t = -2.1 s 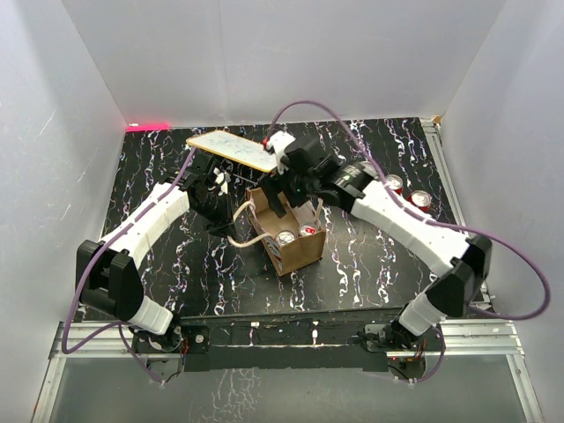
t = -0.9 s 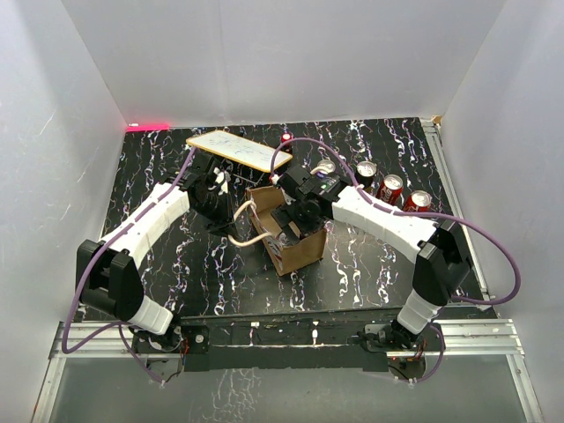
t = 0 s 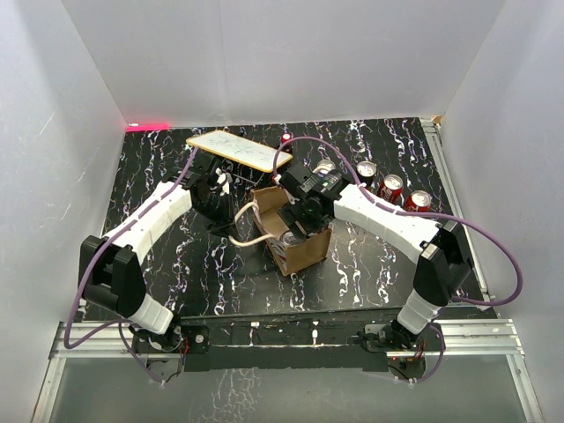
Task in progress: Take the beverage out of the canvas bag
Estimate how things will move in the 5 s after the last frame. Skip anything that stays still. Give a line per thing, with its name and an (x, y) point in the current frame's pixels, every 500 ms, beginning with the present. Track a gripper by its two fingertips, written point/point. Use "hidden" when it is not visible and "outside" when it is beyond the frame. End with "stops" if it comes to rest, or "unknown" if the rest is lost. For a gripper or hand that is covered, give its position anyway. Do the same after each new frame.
blue Red Bull can: hidden hidden hidden (299, 212) (310, 191) (361, 190) (357, 208) (350, 203) (345, 199) stops
robot's right gripper: (303, 239)/(322, 224) (304, 243)/(323, 230) (302, 234)/(318, 223) (287, 198)/(305, 189) (305, 177)/(325, 169) (365, 193)/(389, 189) (354, 192)/(373, 192) (340, 191)/(358, 189) (334, 191)/(361, 188) (348, 196)/(381, 194) (298, 181)/(330, 169)

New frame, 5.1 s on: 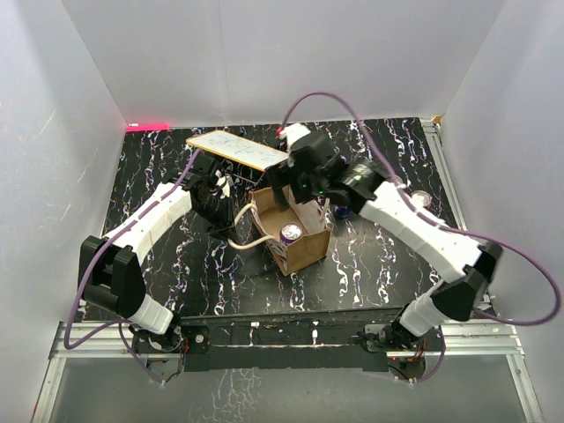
purple Fanta can: (290, 238) (290, 239) (289, 238) (292, 210) (298, 182) hidden hidden (369, 221) stops
robot's left gripper: (236, 242)/(238, 241) (236, 242)/(238, 241) (236, 242)/(238, 242) (236, 242)/(238, 242) (237, 243)/(238, 242) (236, 244)/(238, 244) (237, 244)/(238, 243) (237, 243)/(239, 243) (235, 243)/(241, 241) (223, 222)/(252, 216) (199, 163)/(233, 156)
robot's right gripper: (276, 198)/(306, 183) (278, 235)/(305, 219) (287, 252)/(305, 240) (275, 220)/(295, 208) (315, 192)/(342, 184) (334, 216)/(360, 210) (360, 216)/(384, 223) (359, 217)/(381, 222) (357, 221)/(380, 225) (352, 209)/(383, 215) (324, 169)/(358, 167)

